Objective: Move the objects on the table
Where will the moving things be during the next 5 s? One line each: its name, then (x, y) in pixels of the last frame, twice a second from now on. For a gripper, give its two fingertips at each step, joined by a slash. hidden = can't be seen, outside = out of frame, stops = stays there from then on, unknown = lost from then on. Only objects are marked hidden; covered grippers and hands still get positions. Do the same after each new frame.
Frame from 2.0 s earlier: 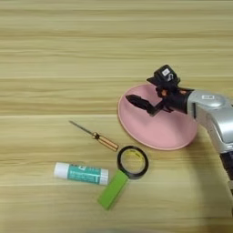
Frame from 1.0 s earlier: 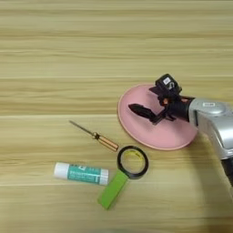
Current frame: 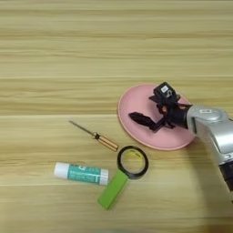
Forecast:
pink plate: (158, 117) (158, 117) (158, 117) (155, 118) (152, 118) (145, 119) (139, 119) (135, 120) (131, 121) (127, 122) (124, 122)
orange-handled screwdriver: (95, 136) (95, 136) (95, 136) (95, 136) (95, 136) (95, 136) (95, 136) (95, 136) (95, 136) (93, 137) (90, 138)
black tape roll: (133, 162) (133, 162) (133, 162) (133, 162) (133, 163) (131, 165) (130, 167) (129, 169) (129, 171) (128, 173) (128, 174)
green rectangular block: (113, 190) (113, 190) (113, 190) (113, 190) (113, 190) (111, 193) (109, 196) (108, 198) (108, 199) (107, 201) (106, 203)
black robot gripper: (129, 115)/(149, 98) (127, 119)/(147, 102) (126, 119)/(146, 102) (122, 120)/(141, 103) (119, 121)/(138, 103) (112, 123)/(131, 104) (106, 125)/(124, 105) (102, 125)/(120, 105) (98, 126)/(116, 106) (93, 128)/(111, 107) (91, 129)/(109, 108)

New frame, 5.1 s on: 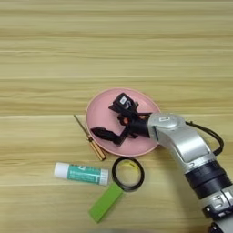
pink plate: (124, 122) (120, 122) (116, 123) (116, 123) (114, 121) (101, 116) (96, 114) (95, 113) stops
orange-handled screwdriver: (90, 138) (87, 139) (83, 140) (83, 140) (83, 140) (80, 142) (78, 143) (77, 144) (75, 145) (73, 147) (73, 147)
black robot gripper: (90, 129)/(108, 108) (86, 127)/(104, 106) (83, 126)/(101, 104) (83, 126)/(101, 104) (82, 124)/(100, 103) (74, 117)/(92, 97) (70, 115)/(89, 95) (69, 112)/(88, 92) (67, 108)/(87, 87) (66, 103)/(86, 82) (67, 100)/(87, 77)

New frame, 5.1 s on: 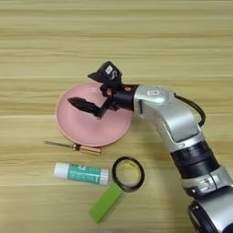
black robot gripper: (67, 99)/(87, 76) (74, 106)/(93, 80) (84, 124)/(96, 90) (93, 151)/(97, 109) (101, 177)/(98, 128) (102, 187)/(98, 138) (101, 194)/(96, 145) (99, 197)/(93, 148) (99, 198)/(93, 150) (101, 200)/(94, 154) (98, 202)/(91, 156)

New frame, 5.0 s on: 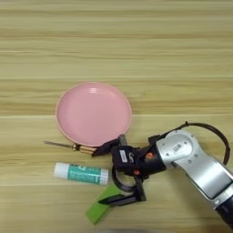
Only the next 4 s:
pink plate: (94, 114) (94, 112) (94, 110) stops
orange-handled screwdriver: (73, 147) (78, 148) (83, 148) (86, 148) stops
black tape roll: (128, 175) (128, 174) (129, 174) (130, 173) (132, 171) (134, 169) stops
green rectangular block: (103, 204) (106, 208) (109, 212) (111, 215) stops
white and teal glue stick: (81, 174) (81, 173) (81, 172) (81, 171) (84, 164) (85, 144) (81, 117) (84, 105) (89, 103)
black robot gripper: (98, 202)/(91, 156) (96, 193)/(92, 158) (95, 185)/(92, 161) (95, 178)/(94, 161) (96, 173)/(96, 156) (97, 154)/(98, 137) (91, 129)/(95, 114) (92, 117)/(99, 103) (96, 115)/(103, 103)

